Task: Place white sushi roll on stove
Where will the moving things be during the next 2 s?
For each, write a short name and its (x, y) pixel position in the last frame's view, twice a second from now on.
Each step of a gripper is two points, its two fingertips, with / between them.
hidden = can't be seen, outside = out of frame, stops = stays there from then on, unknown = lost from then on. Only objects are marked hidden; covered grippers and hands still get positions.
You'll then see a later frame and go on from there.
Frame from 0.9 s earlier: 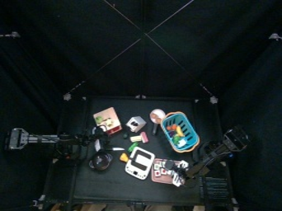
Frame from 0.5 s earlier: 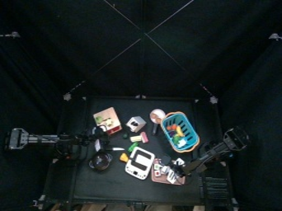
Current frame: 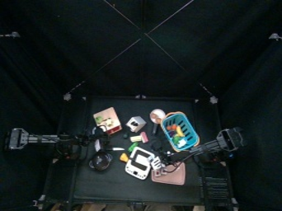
white sushi roll: (151, 159) (142, 155) stops
robot's right gripper: (152, 165)/(157, 161) (141, 160)/(147, 157) (139, 157)/(146, 156) (138, 156)/(146, 156) (137, 155)/(146, 156)

